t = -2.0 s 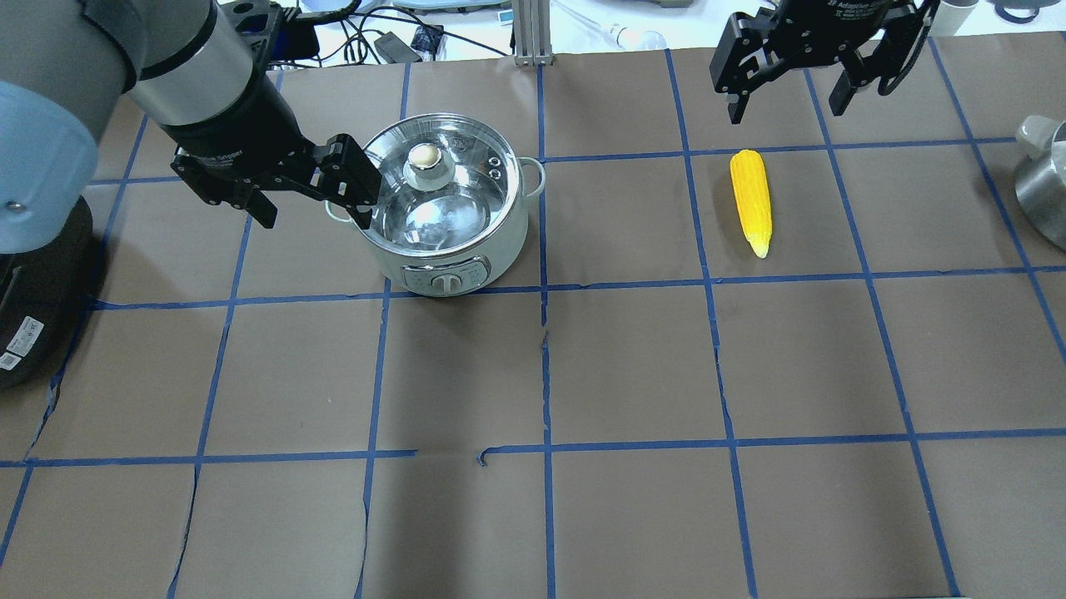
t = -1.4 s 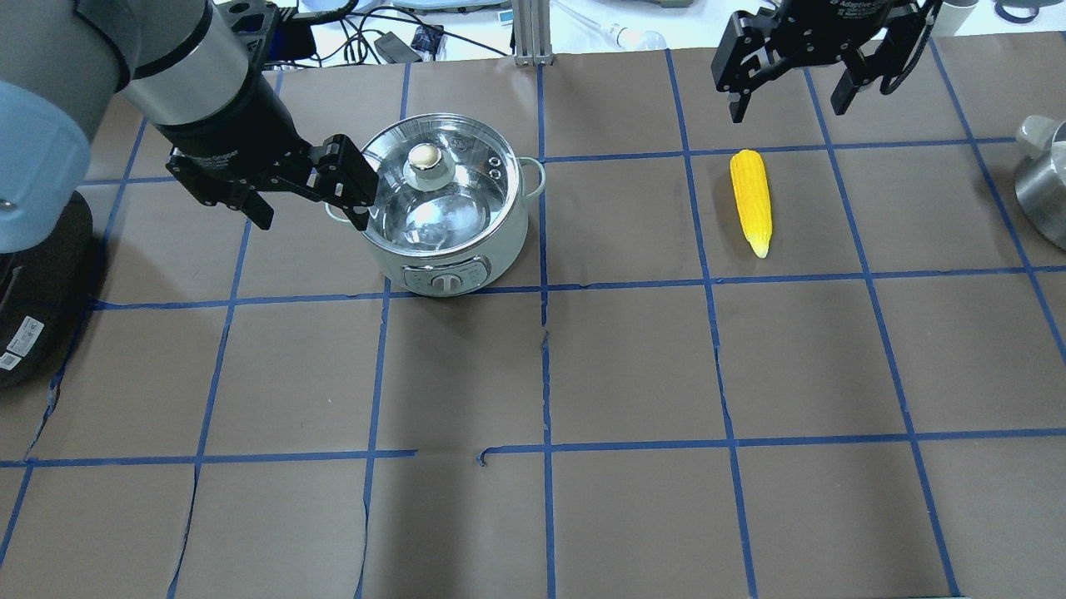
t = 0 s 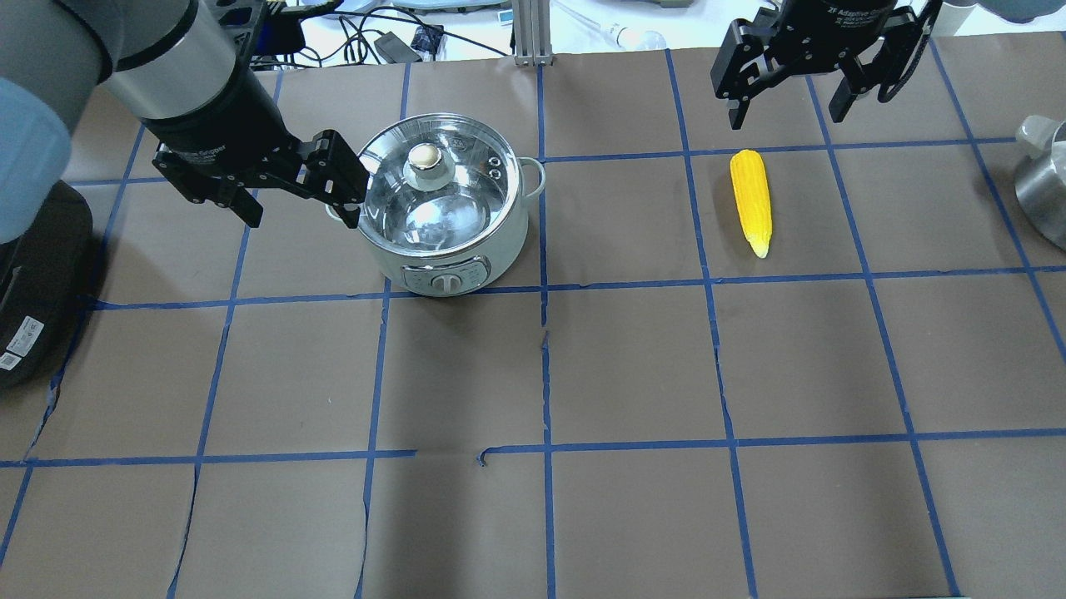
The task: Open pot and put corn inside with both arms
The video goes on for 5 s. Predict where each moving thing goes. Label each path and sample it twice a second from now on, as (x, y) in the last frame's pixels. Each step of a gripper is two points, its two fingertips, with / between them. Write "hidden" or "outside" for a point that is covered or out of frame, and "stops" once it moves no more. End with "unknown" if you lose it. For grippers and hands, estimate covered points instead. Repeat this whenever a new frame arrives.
glass pot lid: (433, 183) (433, 183) (433, 183) (433, 183) (433, 183) (433, 183) (433, 183) (433, 183) (433, 183) (428, 177) (362, 159)
yellow corn cob: (751, 201) (751, 201) (751, 201) (751, 201) (751, 201) (751, 201) (751, 201) (751, 201) (751, 199) (754, 186) (742, 167)
robot's left gripper: (264, 220)/(352, 220) (262, 222)/(351, 221) (262, 221)/(351, 221) (264, 221)/(353, 221) (271, 225)/(358, 224) (305, 189)/(383, 181) (372, 128)/(440, 118) (396, 142)/(459, 137) (396, 160)/(458, 157) (408, 162)/(443, 160) (337, 137)/(374, 136)
robot's right gripper: (738, 122)/(830, 117) (731, 120)/(817, 115) (742, 133)/(817, 132) (745, 160)/(809, 159) (737, 170)/(795, 169) (731, 183)/(787, 182) (723, 189)/(777, 189) (722, 195)/(771, 195) (731, 192)/(762, 192) (740, 179)/(760, 179) (729, 159)/(749, 158)

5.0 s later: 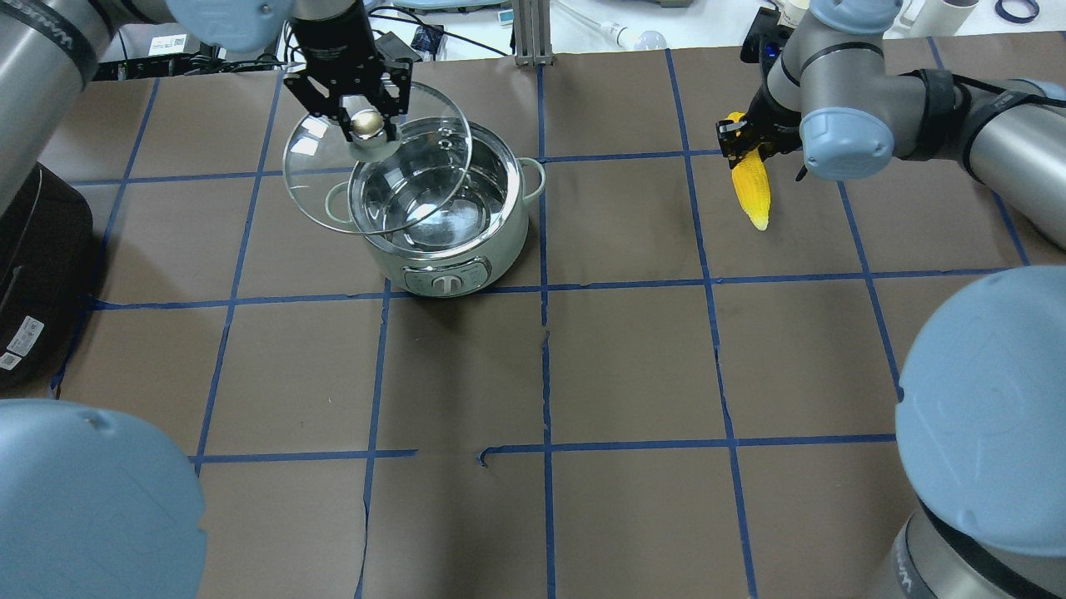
glass pot lid: (376, 158) (239, 178) (200, 230) (210, 248) (220, 265) (231, 283) stops
yellow corn cob: (748, 170) (676, 141) (547, 117) (511, 145) (475, 173) (438, 200) stops
robot's left gripper: (351, 138)/(388, 136) (204, 156)/(240, 155) (174, 213)/(206, 213) (192, 252)/(223, 252) (195, 262)/(225, 263) (194, 264)/(235, 265) (179, 221)/(240, 226) (200, 161)/(274, 170) (227, 179)/(312, 188) (225, 208)/(312, 216) (219, 208)/(307, 215)
robot's right gripper: (732, 162)/(752, 161) (665, 131)/(687, 130) (527, 99)/(551, 100) (408, 121)/(432, 125) (390, 151)/(420, 156) (373, 149)/(438, 160) (427, 113)/(497, 115) (574, 93)/(653, 86) (680, 106)/(765, 93) (708, 99)/(796, 87) (713, 102)/(801, 90)

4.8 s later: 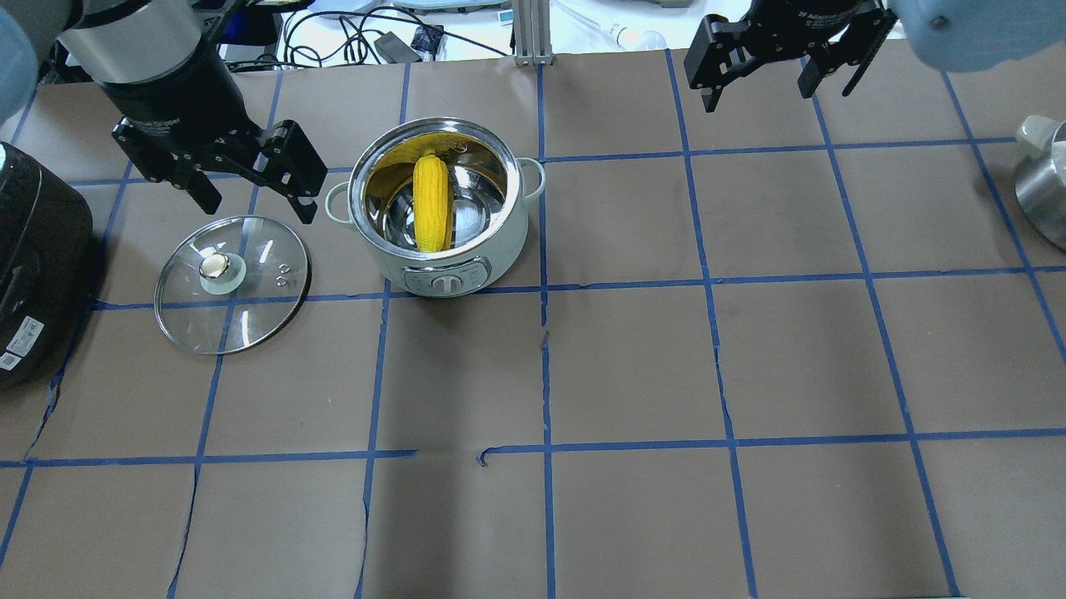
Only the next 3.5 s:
robot's left gripper: (221, 209)/(309, 217) (216, 206)/(304, 212) (210, 205)/(297, 211) (203, 205)/(291, 210) stops

